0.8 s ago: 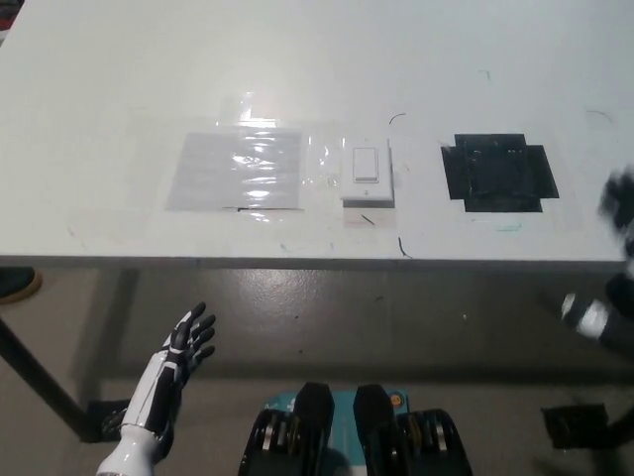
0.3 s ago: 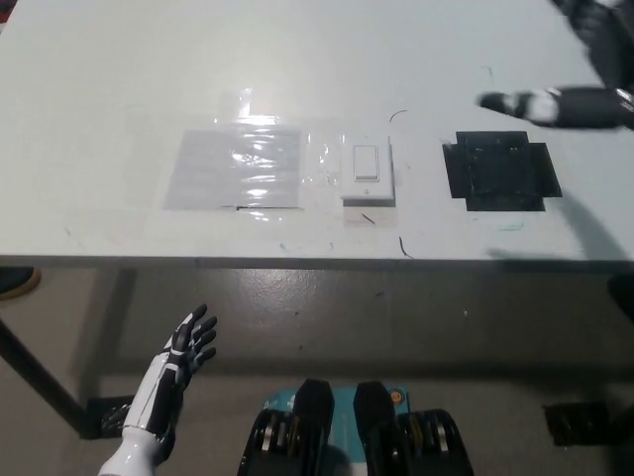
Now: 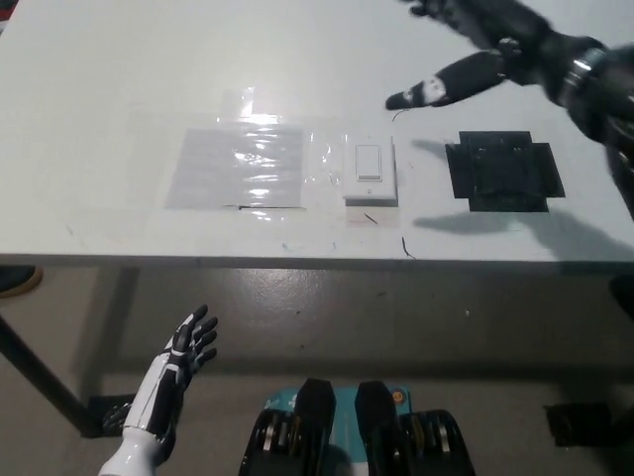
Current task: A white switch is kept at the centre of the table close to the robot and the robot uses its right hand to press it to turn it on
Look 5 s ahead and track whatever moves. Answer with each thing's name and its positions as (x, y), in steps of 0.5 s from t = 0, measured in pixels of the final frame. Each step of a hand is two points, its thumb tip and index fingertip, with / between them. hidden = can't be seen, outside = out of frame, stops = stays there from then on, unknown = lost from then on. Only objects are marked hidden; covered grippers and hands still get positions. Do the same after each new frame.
left hand: (186, 326)/(205, 306) (190, 326)/(208, 306) (193, 325)/(209, 305) (196, 324)/(210, 303) (198, 318)/(212, 297) (202, 315)/(212, 292) (205, 313)/(214, 292) (195, 308)/(214, 289) (198, 298)/(218, 278) stops
right hand: (386, 104)/(386, 0) (371, 178)/(344, 82) (375, 203)/(346, 115) (369, 225)/(337, 142) (364, 242)/(327, 162) (368, 246)/(327, 166) (354, 52)/(381, 0) (479, 61)/(550, 0) (490, 362)/(525, 210) (457, 390)/(516, 274) (460, 398)/(523, 309)

